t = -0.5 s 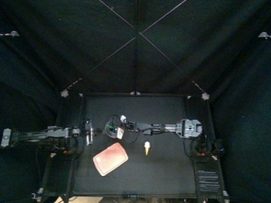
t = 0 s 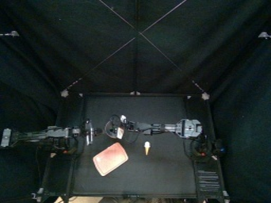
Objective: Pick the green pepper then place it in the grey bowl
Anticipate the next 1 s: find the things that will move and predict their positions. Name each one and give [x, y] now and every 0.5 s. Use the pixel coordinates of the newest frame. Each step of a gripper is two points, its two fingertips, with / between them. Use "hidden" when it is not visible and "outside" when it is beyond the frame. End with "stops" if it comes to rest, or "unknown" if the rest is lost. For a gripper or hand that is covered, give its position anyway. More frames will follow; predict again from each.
right gripper: [109, 131]/[110, 122] [116, 131]/[117, 122] [131, 135]/[131, 126]

